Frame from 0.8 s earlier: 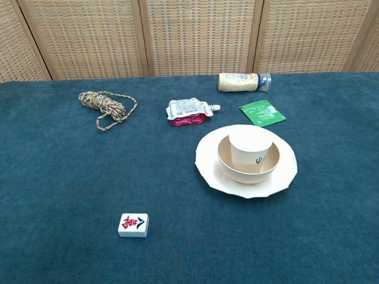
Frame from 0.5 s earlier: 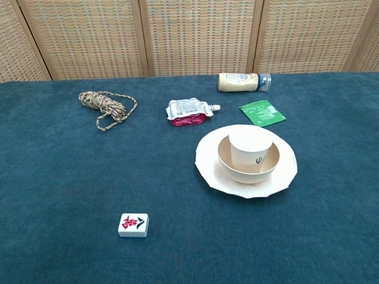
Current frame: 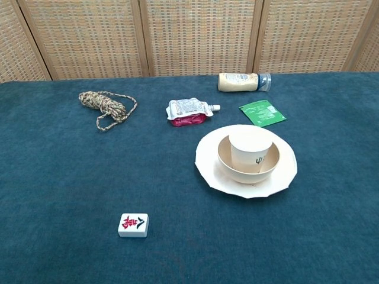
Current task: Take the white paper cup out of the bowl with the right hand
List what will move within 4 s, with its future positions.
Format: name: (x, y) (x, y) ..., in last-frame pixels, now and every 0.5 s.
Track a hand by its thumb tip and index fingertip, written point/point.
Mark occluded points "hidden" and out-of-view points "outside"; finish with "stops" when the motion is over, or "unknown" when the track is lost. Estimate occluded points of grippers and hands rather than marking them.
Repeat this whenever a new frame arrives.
white paper cup: (249, 152) (249, 152) (249, 152) (250, 152) (255, 130) (297, 80) (352, 120) (361, 137) (362, 140)
right robot hand: outside outside (297, 158)/(263, 109) (266, 164)/(243, 126) (263, 139)/(250, 106) (303, 90)/(295, 53) (360, 127)/(351, 96) (374, 144)/(355, 107) outside

